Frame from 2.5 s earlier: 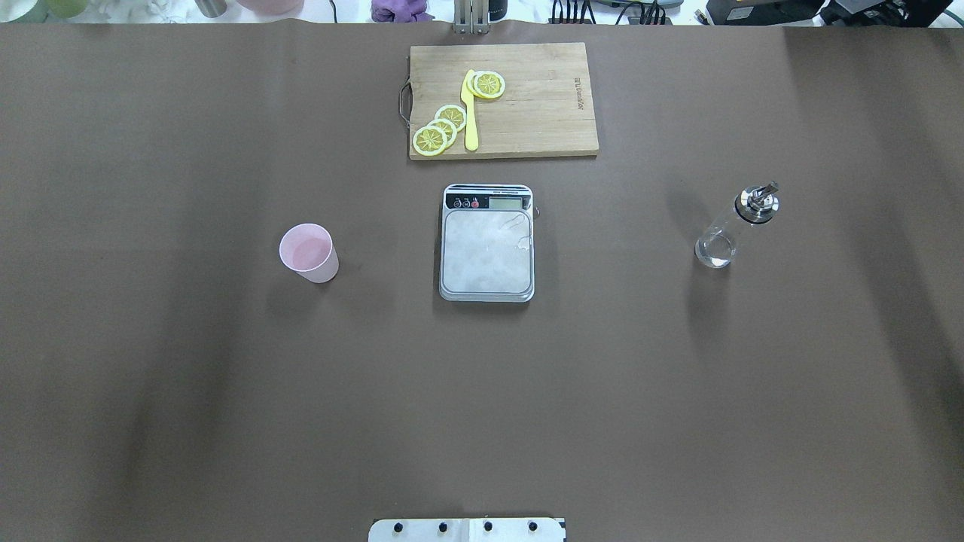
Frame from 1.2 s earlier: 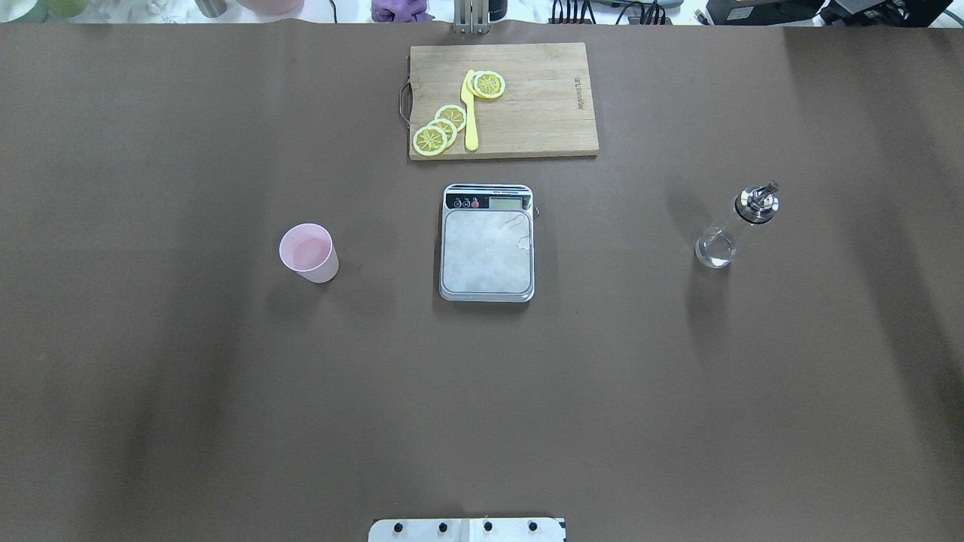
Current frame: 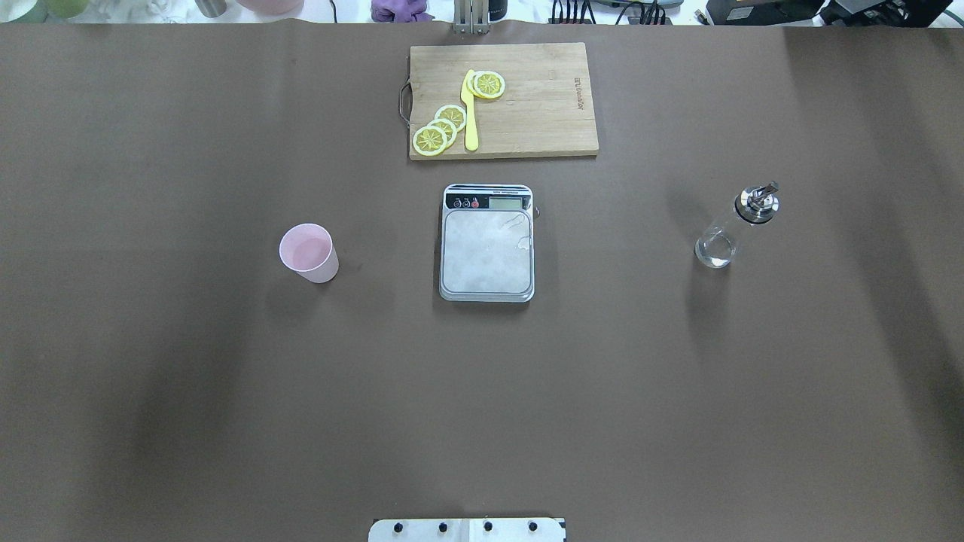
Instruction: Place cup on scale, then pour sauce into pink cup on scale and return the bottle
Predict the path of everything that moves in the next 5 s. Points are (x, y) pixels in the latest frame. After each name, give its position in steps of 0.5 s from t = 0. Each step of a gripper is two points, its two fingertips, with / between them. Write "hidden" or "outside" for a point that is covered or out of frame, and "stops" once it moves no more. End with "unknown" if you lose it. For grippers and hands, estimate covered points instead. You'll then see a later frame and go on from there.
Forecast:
pink plastic cup: (309, 253) (309, 253) (309, 253) (309, 253) (309, 253) (309, 253) (309, 253) (309, 253) (309, 252) (315, 239) (328, 227)
robot's left gripper: outside outside outside outside/(12, 145) (102, 190)/(164, 171) (209, 226)/(267, 207) (248, 251)/(304, 234) (254, 260)/(308, 245) (268, 259)/(305, 248) (291, 257)/(293, 256) (301, 228)/(303, 227)

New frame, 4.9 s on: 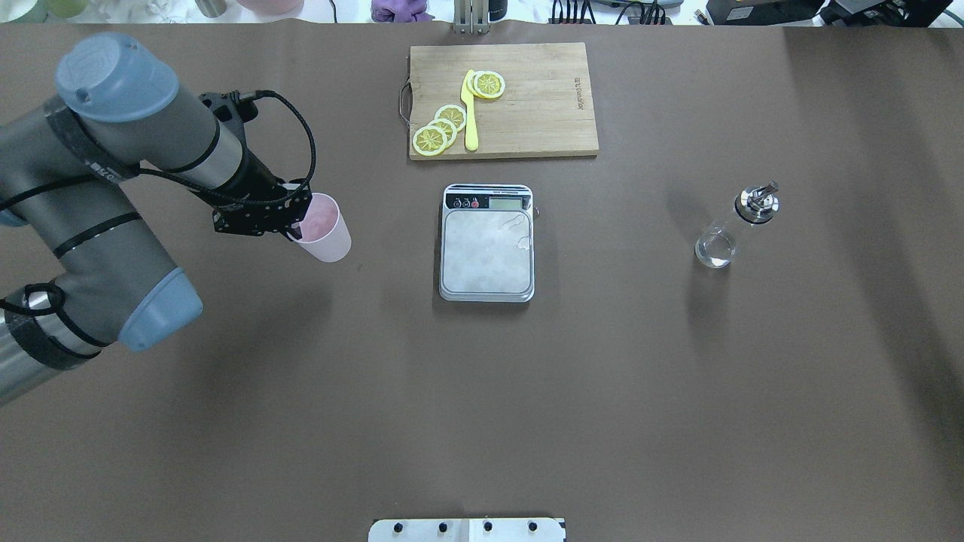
pink plastic cup: (321, 227) (385, 222) (449, 216) (480, 219) (483, 228) (486, 237) stops
robot's left gripper: (297, 233)/(298, 233) (353, 196)/(355, 195) (438, 209)/(439, 208) (461, 234)/(462, 234) (462, 246)/(464, 245) (453, 248)/(478, 237) (410, 243)/(469, 221) (351, 231)/(410, 208) (275, 216)/(342, 202) (166, 207)/(239, 205) (100, 205)/(175, 208)
robot's right gripper: outside outside outside outside outside outside outside outside outside (923, 204)/outside (872, 239)/(930, 221)

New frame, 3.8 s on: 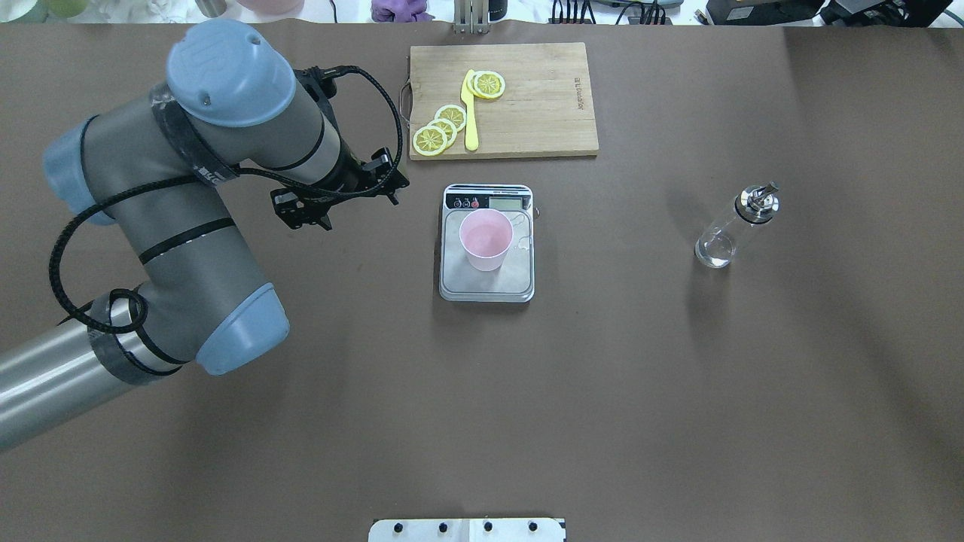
robot's left gripper: (307, 218)/(371, 199) (192, 206)/(265, 202) (119, 207)/(194, 209) (82, 203)/(159, 207) (79, 206)/(155, 210) (82, 205)/(157, 210) (84, 205)/(160, 209) (87, 205)/(162, 209) (89, 205)/(164, 209) (91, 205)/(166, 209) (96, 201)/(172, 205)
robot's right gripper: outside (946, 196)/outside (886, 229)/(944, 212) (839, 259)/(897, 237) (791, 279)/(849, 257) (775, 275)/(830, 253) (758, 268)/(812, 245) (734, 260)/(788, 238) (715, 253)/(766, 231) (706, 250)/(757, 229) (702, 247)/(752, 227)

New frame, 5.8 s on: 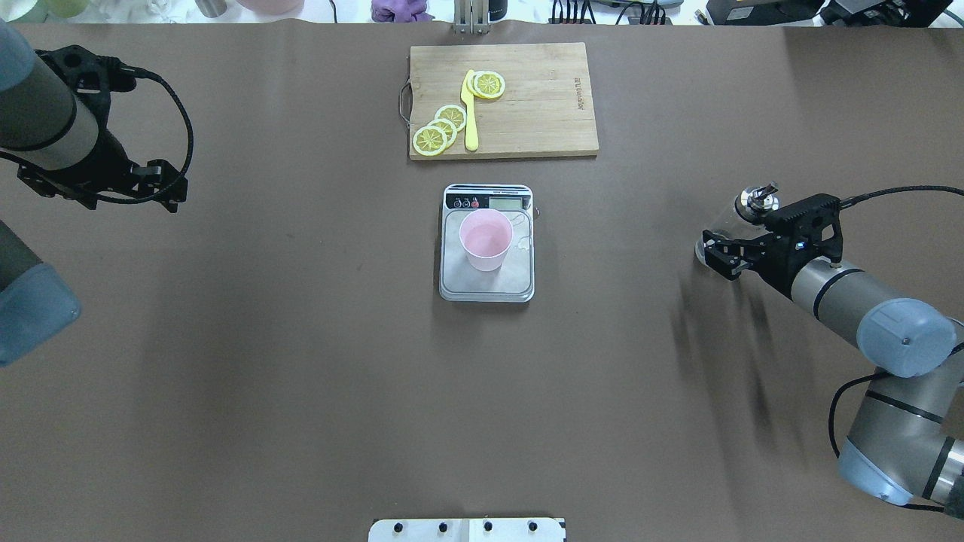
clear glass bottle with metal spout: (735, 227) (728, 211) (663, 164) (645, 176) (639, 204) (623, 203) (605, 190) (601, 176) (598, 161) (597, 168) (597, 175)
robot's left gripper: (97, 201)/(172, 205) (97, 201)/(172, 205) (94, 200)/(169, 204) (80, 189)/(156, 195) (77, 192)/(152, 198) (72, 197)/(146, 202) (70, 199)/(144, 204) (69, 203)/(143, 209) (67, 205)/(139, 215) stops
robot's right gripper: (702, 230)/(746, 213) (695, 200)/(732, 184) (644, 159)/(687, 134) (613, 202)/(647, 167) (624, 218)/(647, 180) (615, 212)/(629, 175) (603, 200)/(609, 164) (601, 183)/(599, 147) (601, 167)/(592, 131) (602, 171)/(588, 138) (598, 177)/(591, 142)

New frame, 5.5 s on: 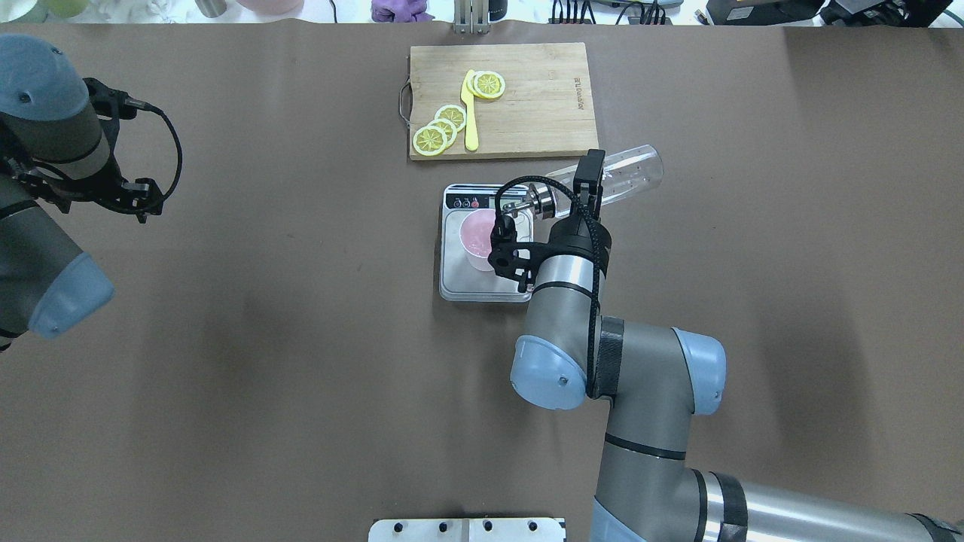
clear glass bottle with metal spout: (597, 182) (638, 169) (680, 156) (722, 143) (760, 147) (793, 155) (812, 163) (824, 171) (827, 178) (827, 183) (830, 188)
robot's right gripper: (590, 189)/(597, 153) (605, 175)/(629, 137) (651, 163)/(688, 127) (697, 152)/(739, 123) (732, 151)/(773, 133) (771, 160)/(809, 148) (789, 161)/(826, 152) (795, 173)/(830, 165) (798, 176)/(833, 168) (797, 181)/(844, 170) (810, 189)/(859, 177)

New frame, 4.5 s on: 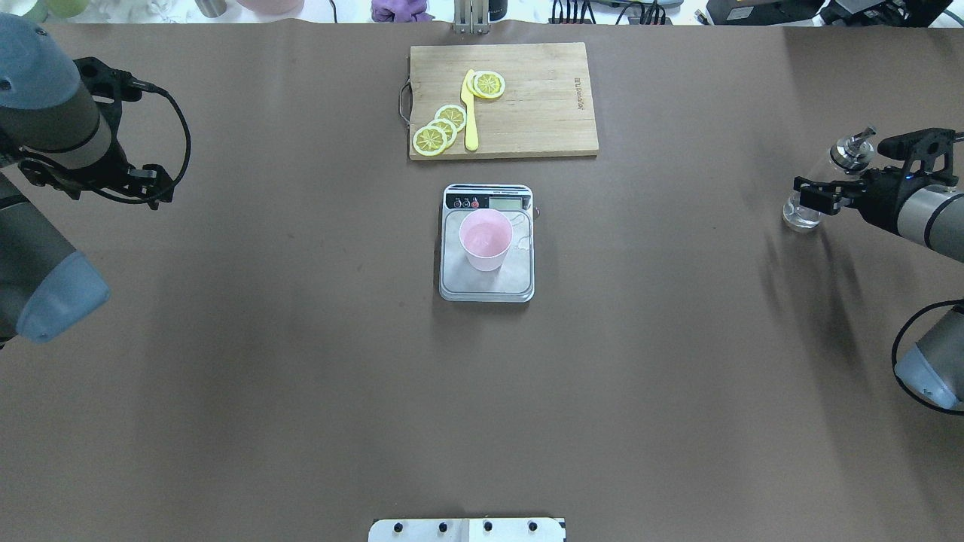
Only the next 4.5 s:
robot's left gripper: (79, 192)/(152, 202) (79, 193)/(152, 203) (78, 193)/(151, 203) (78, 193)/(151, 203) (78, 191)/(152, 201) outside/(77, 152) outside outside outside outside
robot's right gripper: (797, 181)/(844, 170) (811, 191)/(860, 178) (830, 208)/(877, 195) (904, 168)/(949, 161) outside outside outside outside outside outside

